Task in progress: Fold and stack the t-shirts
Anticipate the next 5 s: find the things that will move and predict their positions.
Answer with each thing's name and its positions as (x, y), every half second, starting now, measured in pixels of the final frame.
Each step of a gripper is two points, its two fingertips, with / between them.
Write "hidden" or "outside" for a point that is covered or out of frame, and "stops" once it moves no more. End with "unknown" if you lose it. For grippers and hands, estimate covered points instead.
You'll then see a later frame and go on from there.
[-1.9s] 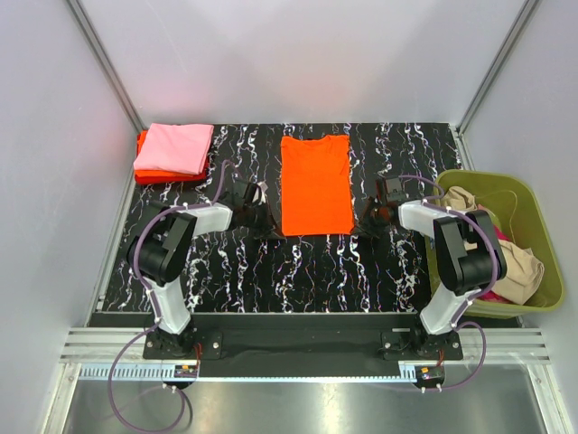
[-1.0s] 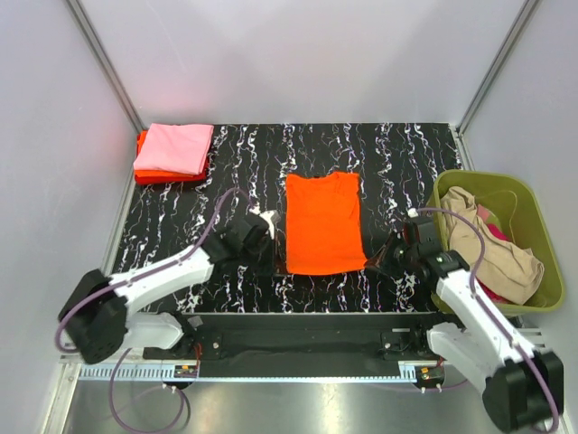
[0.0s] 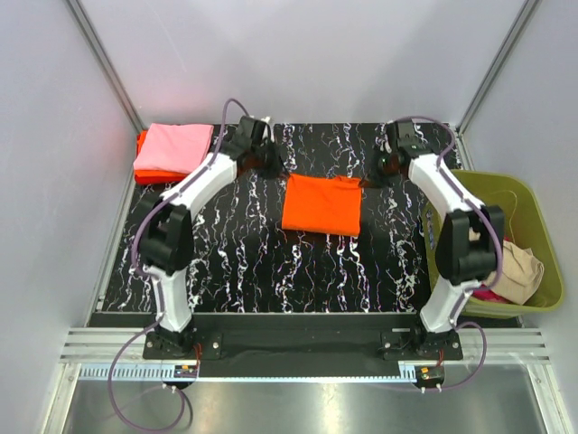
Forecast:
orange t-shirt: (322, 205) (329, 193) (334, 183) (336, 183) (337, 184) (331, 191) (320, 208) (319, 214) stops
robot's left gripper: (288, 175)/(288, 175) (300, 151)/(301, 150) (293, 164)/(297, 162) (300, 182)/(305, 181) (297, 192)/(303, 191) (301, 199)/(301, 199) (288, 215)/(288, 215) (278, 212)/(285, 211) (288, 195)/(292, 194) (292, 191)/(297, 190) (299, 195)/(304, 194)
robot's right gripper: (362, 185)/(362, 185) (362, 167)/(362, 167) (369, 163)/(369, 163) (375, 171)/(375, 171) (370, 163)/(379, 169) (362, 193)/(371, 198) (353, 218)/(353, 218) (350, 216)/(357, 219) (347, 193)/(350, 193) (349, 189)/(353, 190) (342, 197)/(342, 197)

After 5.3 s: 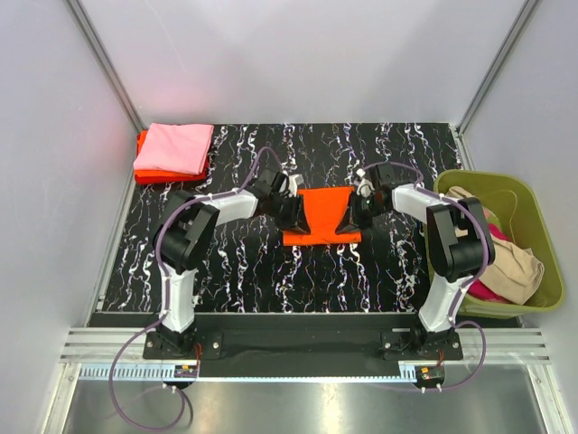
robot's left gripper: (304, 232)/(309, 231) (305, 229)/(311, 228) (299, 234)/(305, 234) (308, 224)/(314, 224) (305, 239)/(310, 239) (302, 237)/(308, 237) (298, 233)/(307, 234) (279, 202)/(289, 201) (281, 209)/(293, 207) (283, 207)/(295, 205) (289, 209)/(291, 208)
robot's right gripper: (337, 231)/(337, 231) (335, 226)/(335, 226) (336, 237)/(336, 237) (343, 228)/(343, 228) (355, 239)/(355, 239) (359, 244)/(359, 244) (360, 245)/(360, 245) (356, 209)/(367, 213) (354, 203)/(359, 205) (350, 199)/(359, 203) (355, 188)/(365, 192)

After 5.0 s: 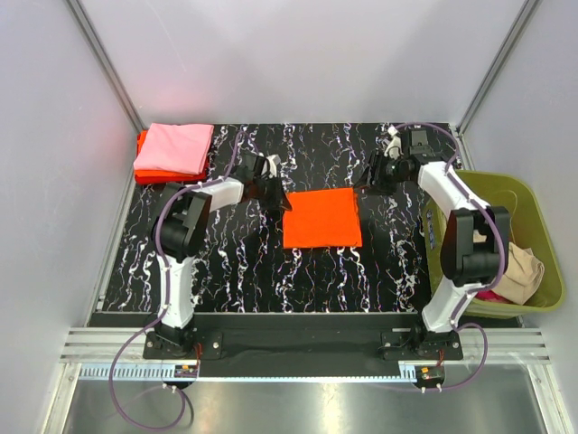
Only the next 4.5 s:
orange t-shirt: (322, 218) (302, 210) (252, 182) (211, 163) (189, 150) (180, 143) (176, 144) (170, 147) stops
robot's left gripper: (290, 209)/(291, 208) (279, 198)/(279, 198) (243, 164)/(243, 164) (194, 135)/(194, 135) (166, 118)/(166, 118) (153, 111)/(153, 111) (134, 124)/(140, 125) (145, 133)/(173, 134) (257, 170)/(281, 176) (253, 186)/(273, 198)
robot's right gripper: (355, 188)/(365, 192) (357, 191)/(368, 195) (354, 192)/(365, 196) (352, 187)/(362, 191) (351, 187)/(361, 192) (350, 188)/(360, 193) (348, 190)/(359, 196) (348, 185)/(366, 194) (358, 180)/(378, 190) (366, 180)/(387, 191)

